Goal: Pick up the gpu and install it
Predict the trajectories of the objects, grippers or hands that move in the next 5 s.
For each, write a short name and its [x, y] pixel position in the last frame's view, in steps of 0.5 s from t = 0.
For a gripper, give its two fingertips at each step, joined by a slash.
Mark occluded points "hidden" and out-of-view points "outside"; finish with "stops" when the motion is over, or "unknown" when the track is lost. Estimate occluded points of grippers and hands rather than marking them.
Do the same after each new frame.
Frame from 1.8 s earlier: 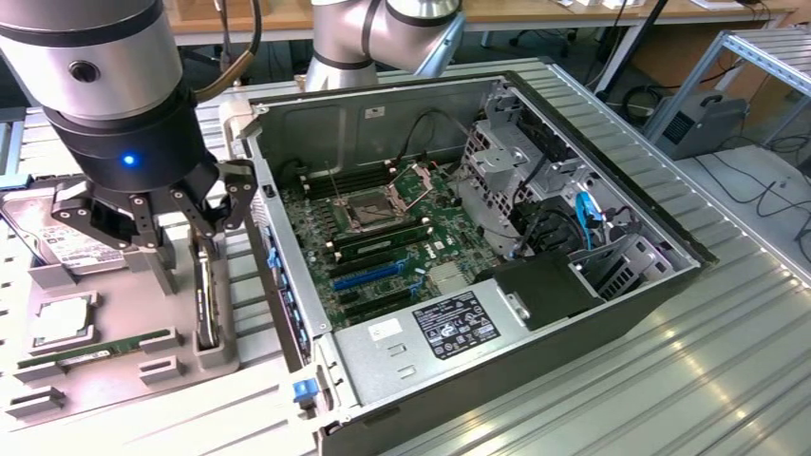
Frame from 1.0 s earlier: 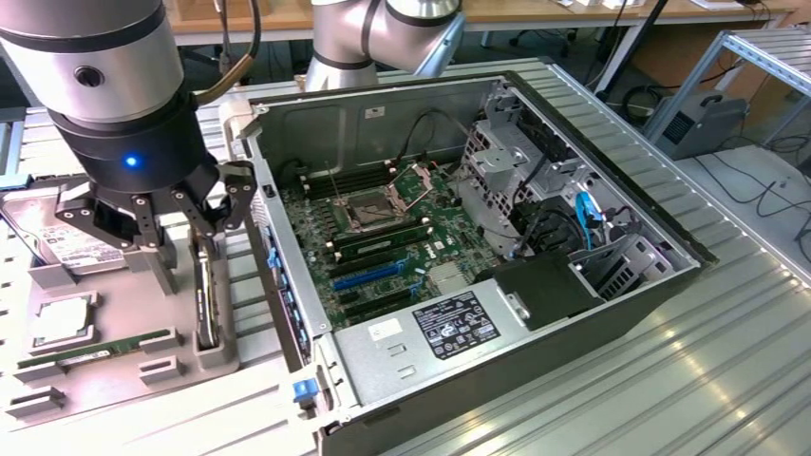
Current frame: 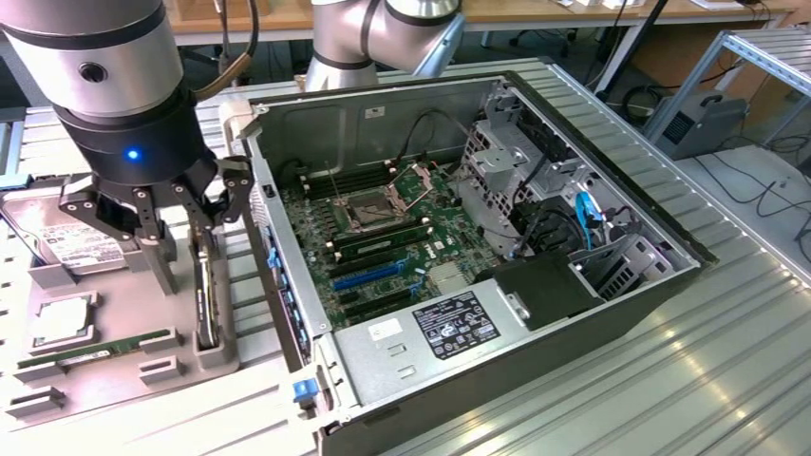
gripper: [212, 247]/[175, 254] [211, 243]/[175, 250] [212, 243]/[175, 250] [214, 249]/[178, 256] [215, 253]/[180, 260] [216, 256]/[181, 263] [220, 279]/[194, 284] [214, 275]/[197, 278] stops

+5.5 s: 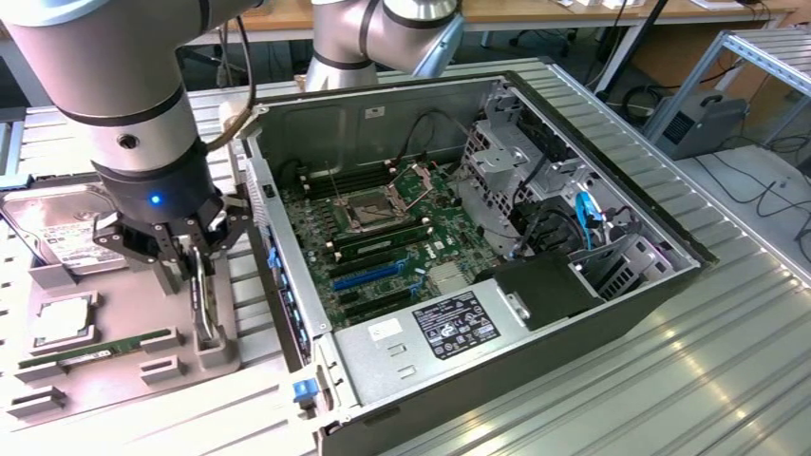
graphics card: [204, 284] [204, 282] [203, 281] [203, 280] [203, 278] [201, 275] [200, 271] [199, 268] [198, 265] [196, 260] [194, 256]
gripper: [211, 269]/[194, 272] [211, 267]/[194, 270] [210, 264]/[193, 268] [209, 263]/[192, 266] [209, 261]/[191, 265] [208, 260]/[191, 263] [207, 255]/[189, 258] [205, 248]/[188, 251] [204, 243]/[186, 247] [202, 238]/[184, 242] [201, 234]/[182, 237]

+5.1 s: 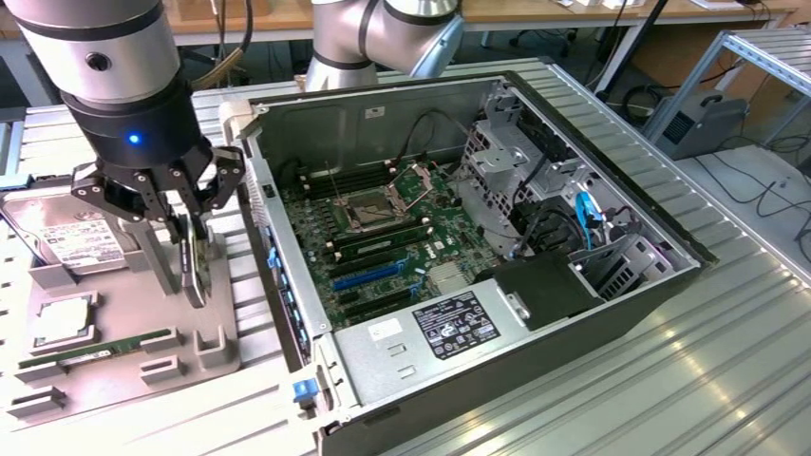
graphics card: [194, 255] [193, 252] [192, 249] [190, 247] [189, 244] [188, 242] [187, 240] [186, 237] [186, 235] stops
gripper: [200, 233]/[182, 237] [199, 229]/[180, 232] [198, 226]/[179, 229] [197, 223]/[178, 226] [196, 220]/[177, 223] [195, 217]/[176, 220] [194, 214]/[174, 217] [193, 212]/[173, 215] [192, 208]/[172, 212] stops

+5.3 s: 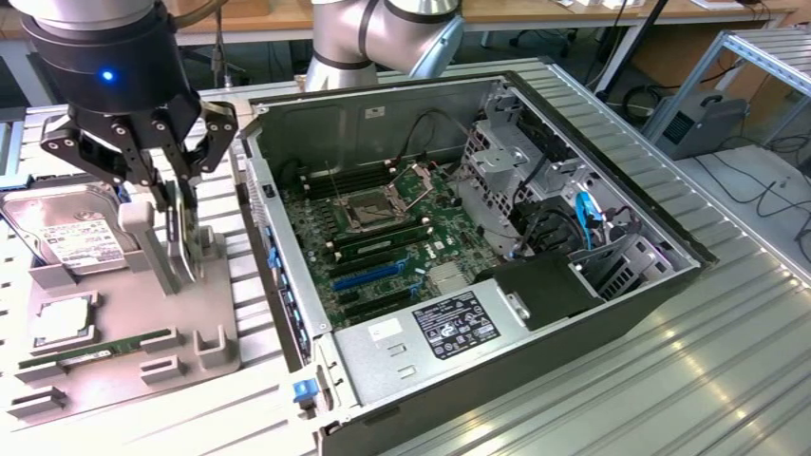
graphics card: [184, 228] [182, 226] [181, 223] [180, 221] [180, 219] [180, 217] [179, 214] [177, 212] stops
gripper: [189, 201]/[169, 205] [188, 199]/[168, 202] [188, 197]/[167, 200] [187, 194]/[166, 197] [186, 192]/[165, 195] [185, 190]/[164, 193] [184, 186]/[163, 189] [183, 183]/[162, 186] [182, 180]/[161, 183] stops

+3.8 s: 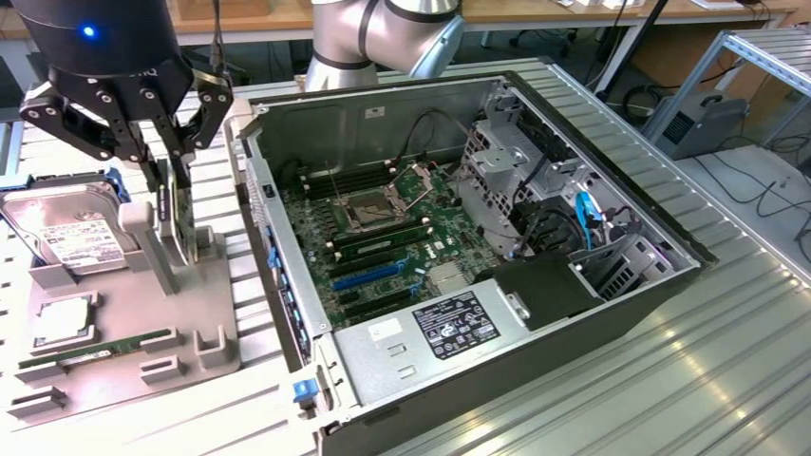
graphics card: [176, 210] [176, 208] [175, 206] [174, 205] [173, 204] [172, 201] [172, 199] [171, 196] [170, 194] stops
gripper: [182, 181]/[161, 184] [182, 179]/[160, 182] [181, 177]/[159, 180] [180, 175]/[159, 178] [180, 173]/[158, 176] [179, 171]/[157, 174] [178, 168]/[156, 171] [176, 164]/[154, 167] [175, 162]/[153, 165] stops

